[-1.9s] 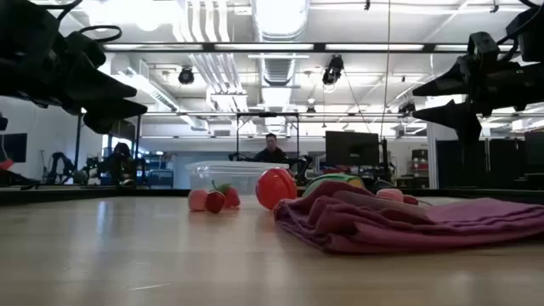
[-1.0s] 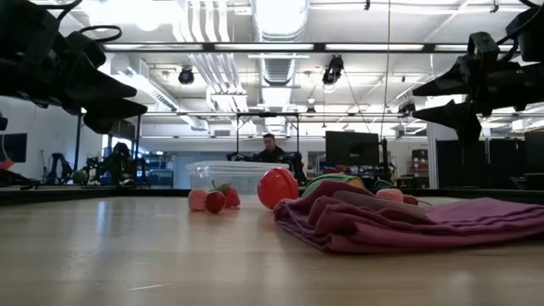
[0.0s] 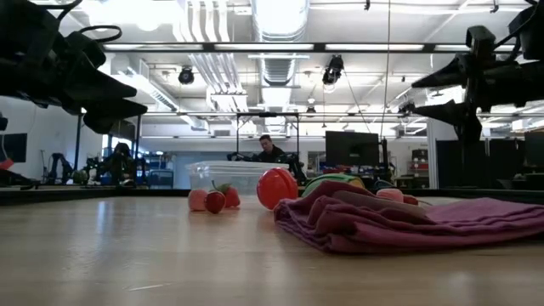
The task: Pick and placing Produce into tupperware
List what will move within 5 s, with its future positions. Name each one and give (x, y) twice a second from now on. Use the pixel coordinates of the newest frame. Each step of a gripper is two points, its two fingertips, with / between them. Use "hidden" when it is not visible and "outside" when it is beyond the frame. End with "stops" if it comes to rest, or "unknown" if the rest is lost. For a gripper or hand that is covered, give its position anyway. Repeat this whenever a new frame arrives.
robot's right gripper: (411, 87)/(411, 110) (410, 77)/(410, 102) outside outside (429, 7)/(418, 32) (363, 8)/(366, 30) outside/(484, 21) outside outside outside outside

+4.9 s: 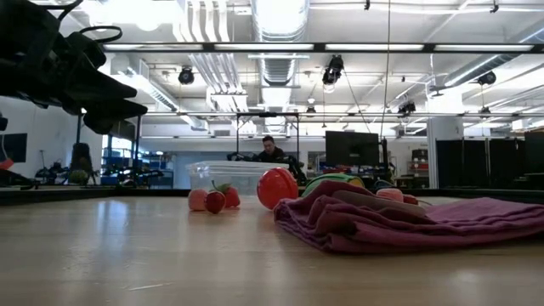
brown kiwi: hidden hidden hidden hidden (329, 65) (250, 110) (229, 158) (217, 182) (212, 183) (208, 185) (205, 185)
robot's right gripper: outside outside outside outside (313, 67)/(320, 85) (225, 120)/(239, 129) (228, 144)/(244, 147) (296, 139)/(308, 138) (327, 171)/(336, 169) (314, 176)/(332, 178) (317, 192)/(335, 192)

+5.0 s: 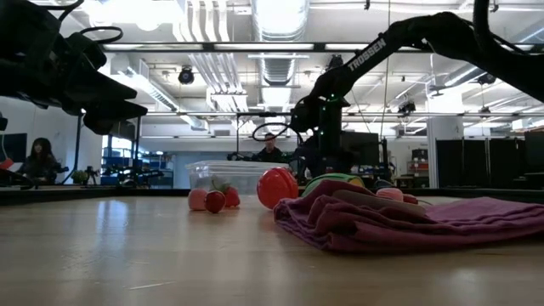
red radish with green leaves: hidden hidden hidden hidden hidden (290, 168) (249, 159) (247, 179) (249, 190) stops
robot's right gripper: (318, 192)/(336, 192) (321, 194)/(333, 192) (320, 194)/(330, 193) (320, 194)/(327, 194) (325, 194)/(332, 194) (280, 141)/(287, 145) (241, 149)/(250, 156) (229, 130)/(241, 140) (262, 100)/(268, 110) (310, 119)/(315, 128) (335, 163)/(337, 169)

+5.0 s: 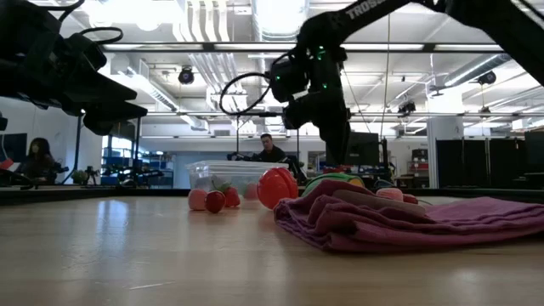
robot's right gripper: (336, 161)/(338, 167) (353, 153)/(353, 156) (354, 175)/(353, 175) (357, 198)/(352, 195) (353, 207)/(349, 204) (347, 204)/(345, 203) (315, 169)/(316, 169) (246, 150)/(249, 152) (235, 152)/(243, 153) (226, 122)/(237, 126) (272, 110)/(275, 115)

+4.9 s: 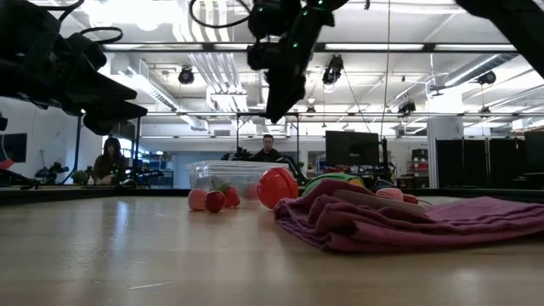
dark red cherry: (409, 202) (409, 202) (409, 202) (409, 202) hidden hidden hidden hidden (279, 89) (252, 156) hidden
robot's right gripper: (267, 118)/(271, 122) (317, 96)/(319, 104) (379, 150)/(379, 156) (414, 177)/(396, 178) (420, 192)/(400, 192) (416, 218)/(397, 213) (407, 216)/(395, 212) (402, 191)/(396, 190) (270, 91)/(274, 95) (243, 156)/(249, 159) (231, 167)/(238, 169)

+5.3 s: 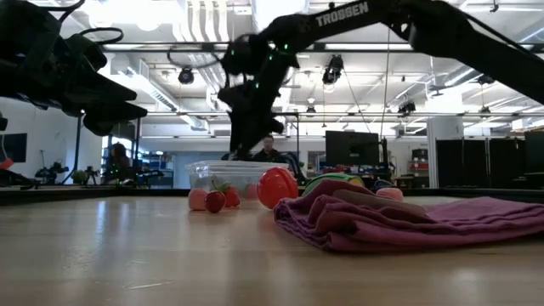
green toy vegetable: (342, 184) (342, 184) (342, 184) (342, 184) (342, 184) (342, 184) (342, 184) (321, 181) (243, 179) (254, 197) (254, 197)
red strawberry: (228, 196) (228, 196) (228, 196) (228, 196) (228, 196) (228, 196) (228, 196) (228, 196) (176, 198) (21, 201) hidden
pink plush piece: (198, 200) (198, 200) (198, 200) (198, 200) (198, 200) (198, 200) (198, 200) (198, 200) (180, 202) (124, 210) (121, 211)
robot's right gripper: (231, 152)/(239, 155) (262, 100)/(268, 105) (330, 154)/(332, 153) (346, 172)/(359, 175) (334, 180)/(349, 185) (336, 198)/(352, 200) (339, 206)/(353, 208) (315, 184)/(324, 188) (248, 128)/(259, 135) (250, 144)/(260, 148) (244, 161)/(270, 168)

